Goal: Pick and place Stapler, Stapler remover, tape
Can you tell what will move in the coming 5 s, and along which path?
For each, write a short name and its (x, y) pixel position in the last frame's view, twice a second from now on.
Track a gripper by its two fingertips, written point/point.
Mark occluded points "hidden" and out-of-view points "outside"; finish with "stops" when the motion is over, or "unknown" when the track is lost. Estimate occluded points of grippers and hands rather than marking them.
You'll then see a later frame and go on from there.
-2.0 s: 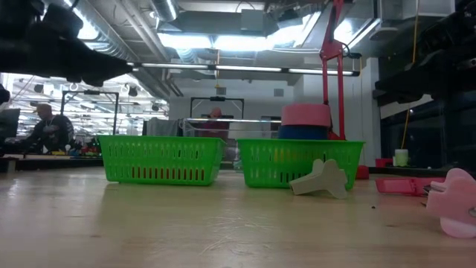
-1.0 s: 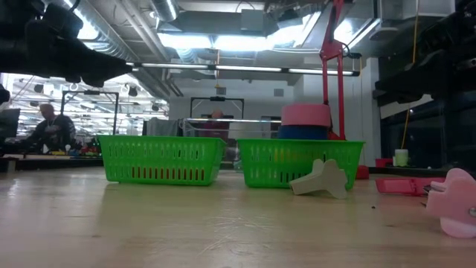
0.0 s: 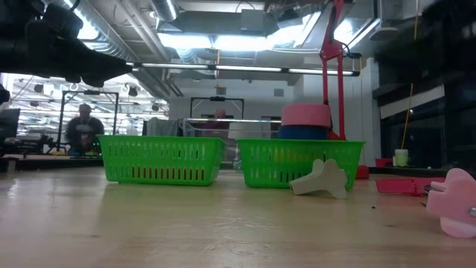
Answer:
robot's right gripper: (381, 52)/(376, 56) (392, 27)/(387, 33) (421, 48)/(411, 54) (399, 115)/(391, 118) (399, 145)/(391, 147) (456, 142)/(431, 150) outside outside outside outside outside

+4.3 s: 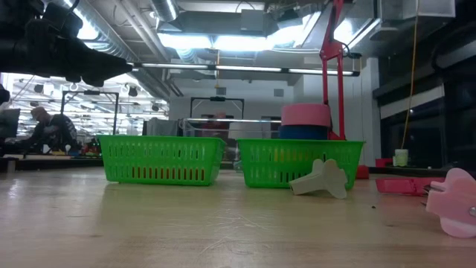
brown staple remover: hidden hidden hidden (439, 66) (370, 78) (300, 89) (259, 96) hidden hidden hidden hidden
robot's right gripper: outside outside outside outside/(475, 22) outside/(332, 4) (272, 61)/(273, 62) (260, 117)/(260, 117) (261, 123)/(261, 123) (261, 122)/(261, 123) (260, 105)/(260, 107) (257, 82)/(257, 86)

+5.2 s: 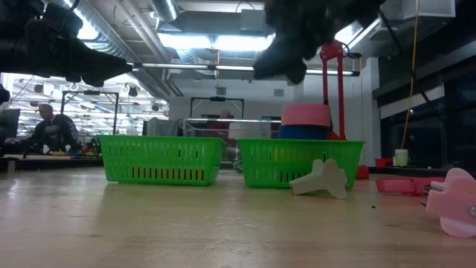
pink staple remover: (463, 204) (463, 204) (463, 204) (463, 204) (463, 204) (460, 204) (447, 204) (442, 205) (443, 206) (442, 191) (376, 133)
robot's right gripper: (254, 66)/(255, 73) (260, 12)/(261, 28) outside/(338, 18) (439, 74)/(418, 102) (475, 94)/(442, 112) outside outside/(472, 193) outside/(443, 174) (472, 208)/(429, 204) (446, 195)/(441, 196) (366, 99)/(364, 104)

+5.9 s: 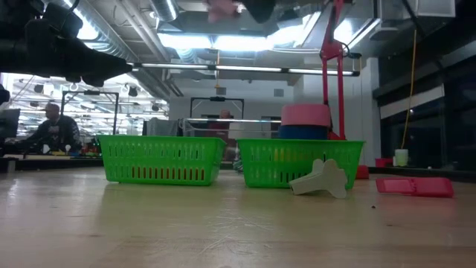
pink staple remover: (227, 9) (233, 53) (246, 100) (258, 124) (263, 133) hidden hidden hidden hidden hidden hidden
robot's right gripper: outside (207, 32)/(207, 34) (239, 93)/(239, 93) (256, 128)/(256, 128) (258, 130)/(257, 130) (257, 129)/(255, 129) (246, 98)/(243, 100) (230, 63)/(230, 67) (241, 29)/(233, 38) (285, 55)/(274, 70) (337, 134)/(323, 134)

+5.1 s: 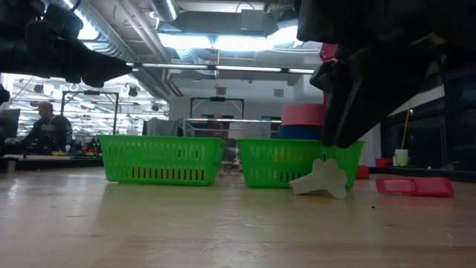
beige staple remover: (321, 180) (322, 181) (321, 180) (308, 164) (278, 126) (230, 87) (210, 89) (213, 99) (219, 118) (227, 143) (230, 159)
robot's right gripper: (337, 137)/(324, 137) (335, 166)/(322, 161) (327, 163)/(326, 163) (320, 148)/(320, 148) (285, 93)/(285, 93) (234, 51)/(234, 51) (216, 69)/(216, 69) (217, 84)/(217, 84) (224, 98)/(224, 98) (236, 128)/(236, 128) (230, 122)/(229, 122)

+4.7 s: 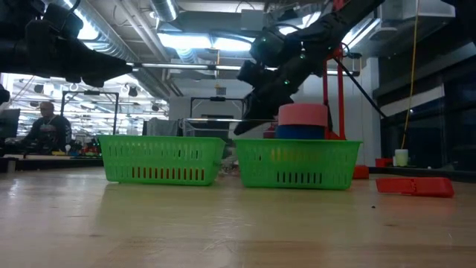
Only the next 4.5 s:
beige staple remover: (230, 153) (230, 163) stops
robot's right gripper: (236, 129)/(235, 129) (228, 116)/(226, 116) (212, 77)/(212, 81) (192, 38)/(194, 44) (196, 21)/(199, 35) (302, 35)/(303, 54) (393, 82)/(380, 89) (422, 162)/(408, 161) (395, 167)/(385, 163) (400, 188)/(394, 184)

